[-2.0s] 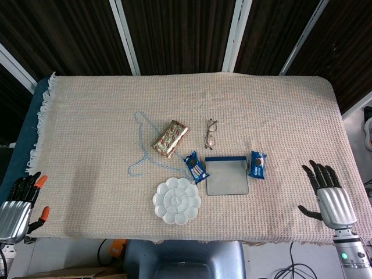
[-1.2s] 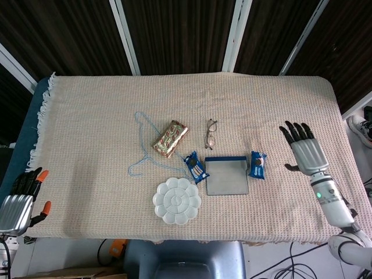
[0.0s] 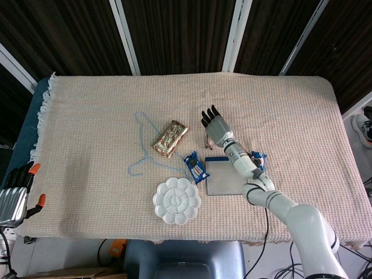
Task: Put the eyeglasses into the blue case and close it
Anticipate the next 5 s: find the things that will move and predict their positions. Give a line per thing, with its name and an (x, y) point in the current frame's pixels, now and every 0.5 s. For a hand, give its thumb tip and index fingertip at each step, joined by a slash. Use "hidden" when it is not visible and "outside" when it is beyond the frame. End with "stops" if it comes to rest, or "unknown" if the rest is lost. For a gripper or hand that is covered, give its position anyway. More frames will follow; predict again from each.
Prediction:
wire-frame eyeglasses: (211, 134) (211, 134) (215, 136) (228, 139) (233, 141) (234, 140) (239, 144) (240, 161) (231, 172) (226, 171) (223, 170)
left robot hand: (44, 195)/(39, 164) (45, 195)/(41, 164) (46, 196)/(42, 165) (46, 196)/(44, 166) (48, 196)/(45, 166) (49, 197)/(46, 166) (52, 199)/(51, 169) (54, 202)/(53, 171) stops
right robot hand: (212, 134)/(202, 120) (209, 137)/(202, 128) (210, 138)/(206, 134) (221, 141)/(217, 137) (228, 142)/(224, 138) (230, 142)/(226, 138) (237, 147)/(233, 143) (243, 163)/(240, 157) (237, 175)/(234, 168) (231, 174)/(229, 168) (227, 173)/(225, 167)

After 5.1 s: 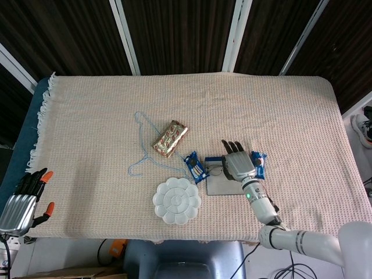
right robot hand: (227, 173)/(224, 167) (226, 172)/(223, 164) (230, 173)/(222, 146) (228, 172)/(221, 150) (225, 172)/(218, 154) (225, 171)/(218, 155) (226, 171)/(218, 151) (228, 177)/(219, 154) (235, 197)/(228, 180) (235, 203)/(228, 188) (234, 200)/(229, 187)

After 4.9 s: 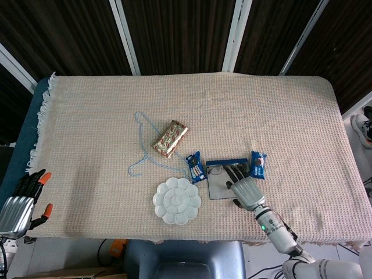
wire-frame eyeglasses: (223, 169) (222, 167) (221, 164) (220, 161) (220, 162) (220, 162) (222, 166) (225, 181) (227, 188) hidden hidden
blue glasses case: (228, 178) (228, 178) (227, 173) (225, 164) (225, 164) (226, 164) (227, 168) (229, 182) (230, 188) stops
right robot hand: (234, 201)/(228, 187) (235, 197)/(230, 187) (234, 191)/(231, 183) (234, 178)/(231, 172) (234, 176)/(230, 166) (235, 176)/(231, 166) (236, 179)/(234, 170) (241, 191)/(238, 184) (242, 194)/(239, 187) (238, 187)/(234, 175) (237, 183)/(227, 159)

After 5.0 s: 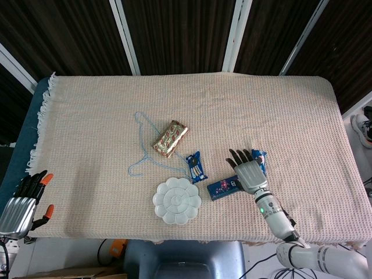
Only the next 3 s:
right robot hand: (237, 183)/(227, 159) (238, 189)/(226, 163) (238, 198)/(224, 174) (235, 197)/(226, 179) (236, 196)/(220, 167) (264, 197)/(258, 163) (288, 199)/(290, 164)

